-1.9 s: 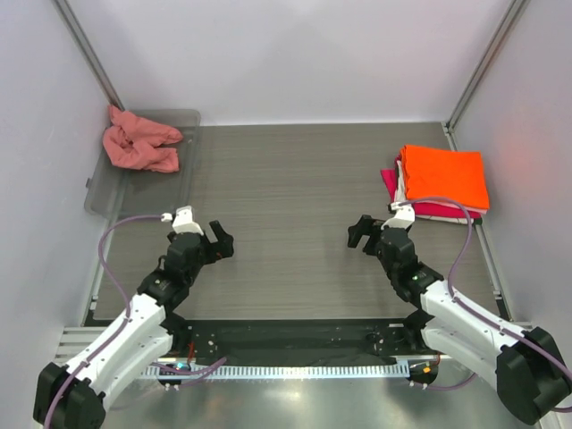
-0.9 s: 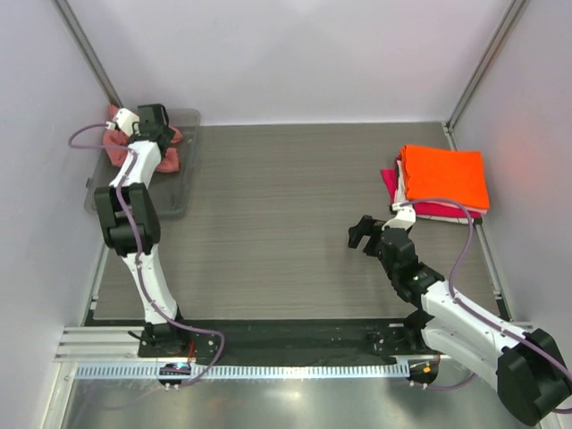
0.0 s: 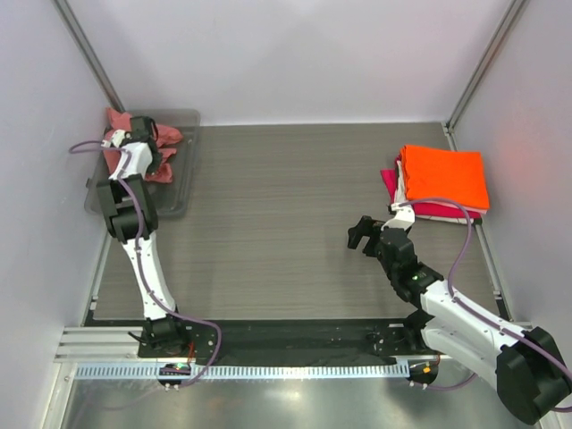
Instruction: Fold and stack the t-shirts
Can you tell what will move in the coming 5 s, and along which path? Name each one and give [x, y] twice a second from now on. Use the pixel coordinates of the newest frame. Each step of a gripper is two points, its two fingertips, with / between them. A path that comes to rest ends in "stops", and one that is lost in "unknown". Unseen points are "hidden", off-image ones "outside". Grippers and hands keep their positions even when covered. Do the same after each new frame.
salmon pink t-shirt: [139, 149] [164, 140] [258, 143] [288, 222] [269, 232] [256, 239] [256, 239] [256, 239] [257, 238] [263, 234] [269, 231]
robot's left gripper: [153, 170]/[154, 170] [154, 122]/[154, 122] [272, 68]/[272, 68] [228, 195]/[228, 195] [183, 235]/[205, 216] [195, 236]/[221, 222] [207, 238]/[228, 231] [224, 244]/[243, 242] [231, 253]/[235, 254] [233, 238]/[233, 238] [237, 243]/[237, 243]
robot's right gripper: [350, 230]/[378, 234] [350, 230]/[378, 235] [351, 229]/[379, 234] [353, 231]/[375, 234] [334, 212]/[353, 214] [306, 191]/[320, 190] [300, 196]/[315, 193] [305, 195]/[307, 195] [306, 195]/[307, 195] [318, 192]/[320, 192] [327, 182]/[328, 182]

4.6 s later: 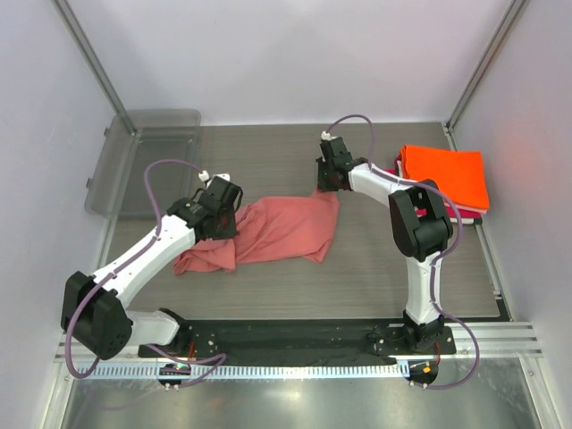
salmon pink t-shirt: [265, 231] [270, 231] [270, 231] [270, 231] [259, 196] [261, 195] [275, 224] [283, 240] stops
robot's left gripper: [230, 234]/[230, 234] [239, 254]/[240, 254] [239, 258]/[246, 257] [240, 252]/[240, 252] [182, 168]/[182, 168] [130, 143]/[130, 143] [187, 189]/[187, 189] [195, 225]/[195, 225] [199, 231]/[199, 231] stops
robot's right gripper: [321, 188]/[323, 188] [326, 182]/[328, 182] [325, 183]/[327, 183] [328, 182]/[329, 182] [357, 144]/[358, 144] [409, 116]/[411, 117] [374, 209]/[394, 219] [317, 222]/[333, 222] [326, 207]/[342, 207] [330, 209]/[339, 209] [336, 212]/[338, 212]

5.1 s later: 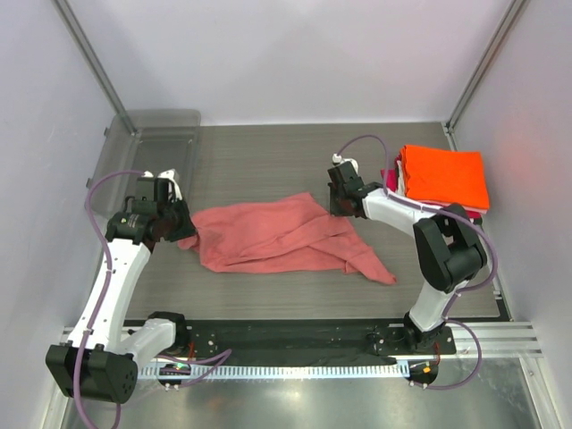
salmon pink t-shirt: [283, 240] [302, 211] [279, 138] [264, 197] [292, 231] [276, 103] [300, 159] [286, 220] stops
robot's left gripper: [196, 230]/[196, 230] [194, 169]/[194, 169] [137, 93]/[137, 93] [45, 92]/[45, 92] [184, 71]/[184, 71] [141, 16]/[141, 16] [174, 157]/[174, 157] [198, 239]/[198, 239] [196, 238]/[196, 238] [199, 233]/[199, 233] [200, 231]/[200, 231]
robot's right gripper: [337, 211]/[338, 211] [358, 149]/[358, 149] [442, 78]/[442, 78] [514, 124]/[515, 124] [410, 107]/[410, 107] [420, 63]/[420, 63] [398, 179]/[398, 179] [374, 249]/[394, 266] [359, 262]/[380, 272] [353, 296]/[374, 301] [354, 319]/[374, 324]

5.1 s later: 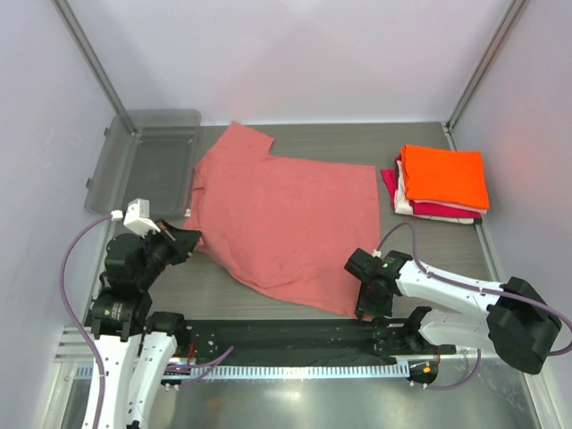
salmon pink t-shirt: [286, 221] [285, 219] [283, 214] [281, 209] [281, 205] [281, 202] [281, 199] [283, 199] stops
robot's left gripper: [199, 231]/[199, 231] [199, 231]/[199, 231] [197, 227]/[197, 227] [194, 222]/[194, 222] [187, 199]/[187, 199] [193, 184]/[193, 184] [204, 158]/[204, 158] [212, 162]/[212, 162] [203, 159]/[227, 153] [184, 176]/[213, 164] [183, 209]/[210, 195]
robot's right gripper: [360, 320]/[373, 324] [360, 308]/[360, 308] [365, 279]/[365, 280] [377, 263]/[378, 263] [370, 254]/[370, 254] [375, 238]/[376, 238] [377, 232]/[377, 233] [380, 231]/[380, 232] [381, 220]/[395, 240] [382, 254]/[391, 268] [384, 257]/[384, 257]

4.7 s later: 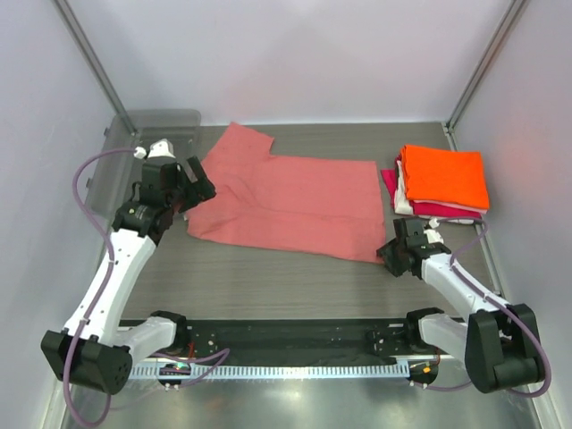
salmon pink t-shirt: [283, 199] [291, 201] [297, 203] [302, 205] [302, 205] [302, 205] stops
robot's left gripper: [184, 198]/[213, 185] [193, 231]/[216, 217] [199, 244]/[218, 232] [207, 251]/[218, 243] [208, 249]/[216, 242] [212, 247]/[212, 247] [213, 254]/[213, 254] [211, 257]/[211, 257] [206, 262]/[215, 253] [210, 271]/[219, 258] [212, 258]/[214, 255]
robot's right gripper: [380, 256]/[386, 266] [399, 256]/[399, 257] [409, 257]/[410, 258] [387, 226]/[400, 236] [294, 198]/[305, 201] [260, 193]/[269, 196] [249, 198]/[254, 200] [251, 188]/[256, 190] [281, 192]/[294, 196] [362, 238]/[378, 250] [380, 252]/[393, 268]

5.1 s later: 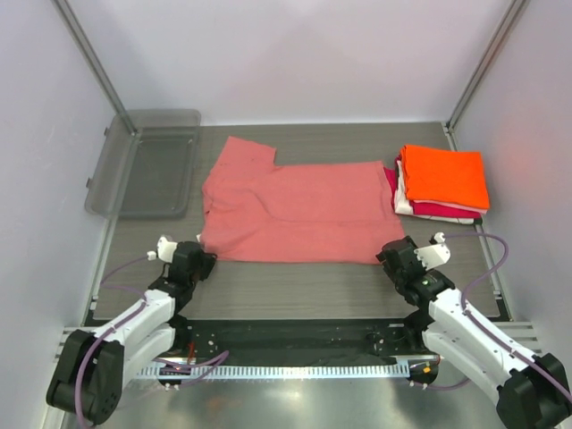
salmon pink t-shirt: [299, 208] [299, 208] [296, 207] [292, 213] [292, 219] stops
robot's left gripper: [213, 255]/[213, 255] [212, 250]/[212, 250] [210, 241]/[210, 241] [207, 246]/[207, 246] [203, 275]/[208, 267] [187, 240]/[204, 223] [208, 258]/[210, 256] [195, 265]/[207, 252] [196, 203]/[219, 188] [221, 158]/[245, 145] [215, 154]/[238, 143]
robot's right gripper: [383, 253]/[396, 270] [393, 258]/[400, 269] [398, 245]/[398, 245] [404, 240]/[404, 240] [399, 253]/[408, 267] [379, 216]/[396, 227] [354, 221]/[366, 226] [358, 234]/[371, 239] [359, 202]/[371, 207] [364, 169]/[378, 175] [370, 171]/[383, 176]

